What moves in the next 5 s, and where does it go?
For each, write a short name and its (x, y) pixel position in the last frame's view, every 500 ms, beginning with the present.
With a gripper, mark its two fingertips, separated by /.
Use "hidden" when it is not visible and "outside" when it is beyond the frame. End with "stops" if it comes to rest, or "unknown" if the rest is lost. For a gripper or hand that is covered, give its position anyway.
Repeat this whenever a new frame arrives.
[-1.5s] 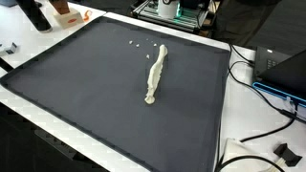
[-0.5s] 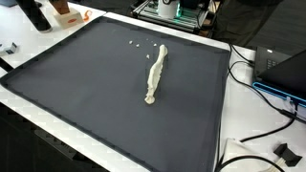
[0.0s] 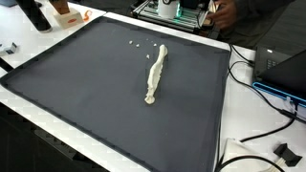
teal measuring scoop: hidden hidden hidden hidden hidden hidden hidden (170, 3) (170, 10) (168, 20) (165, 28)
gripper: outside outside outside outside outside outside outside outside outside (158, 13)/(163, 5) (154, 21)/(157, 13)

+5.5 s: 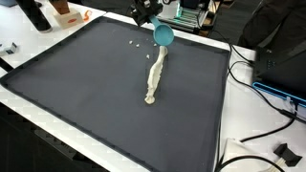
teal measuring scoop: (161, 32) (157, 33) (155, 32) (153, 31) (152, 28) (151, 15) (145, 10) (142, 14) hidden hidden hidden
gripper: (152, 24)/(153, 17) (149, 25)/(149, 20) (146, 25)/(146, 21) (145, 22)/(146, 20) (144, 15)/(147, 17) outside/(148, 6) outside/(143, 5) (137, 2)/(139, 14) (139, 6)/(142, 18) (140, 10)/(143, 22) (141, 14)/(144, 27)

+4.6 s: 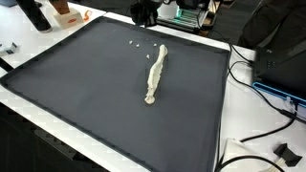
teal measuring scoop: hidden hidden (141, 25) (142, 31) (142, 28) (145, 16) (154, 7) (160, 4) (165, 2) (165, 2) (162, 16)
gripper: (140, 11)/(143, 23) (141, 14)/(145, 27) (142, 17)/(147, 30) (142, 22)/(149, 35) (141, 15)/(150, 27) outside/(155, 10) outside outside outside outside outside

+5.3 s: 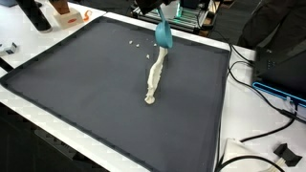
teal measuring scoop: (163, 31) (159, 44) (153, 56) (148, 68) (147, 75) (146, 79) (144, 82) stops
gripper: (149, 15)/(166, 7) (144, 36)/(156, 26) (138, 50)/(147, 40) (134, 61)/(141, 53) (133, 68)/(140, 61) (133, 73)/(139, 67) (131, 76)/(136, 71) (129, 79)/(133, 75) stops

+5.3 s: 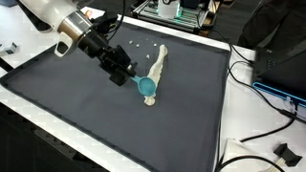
teal measuring scoop: (144, 85) (143, 85) (144, 85) (142, 85) (138, 79) (141, 62) (144, 39) (147, 29) (149, 18) (142, 22) (138, 29)
gripper: (128, 79)/(135, 76) (128, 79)/(134, 77) (129, 79)/(135, 77) (129, 78)/(136, 76) (123, 72)/(131, 70) (127, 51)/(139, 49) (131, 23)/(145, 24) (138, 4)/(152, 7) (139, 1)/(152, 5) (134, 7)/(146, 14) (134, 16)/(142, 27)

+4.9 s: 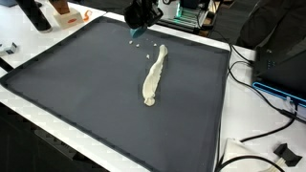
teal measuring scoop: (139, 29) (137, 30) (133, 35) (129, 40) (126, 45) (124, 50) (123, 53) (126, 48) (132, 39) (140, 31) (148, 27)
gripper: (134, 16)/(143, 27) (136, 19)/(142, 31) (133, 26)/(140, 38) (131, 32)/(137, 45) (128, 36)/(135, 49) (127, 41)/(135, 55) (126, 43)/(136, 56) (127, 36)/(139, 50) (134, 27)/(146, 40) (142, 23)/(153, 34) (149, 19)/(160, 29)

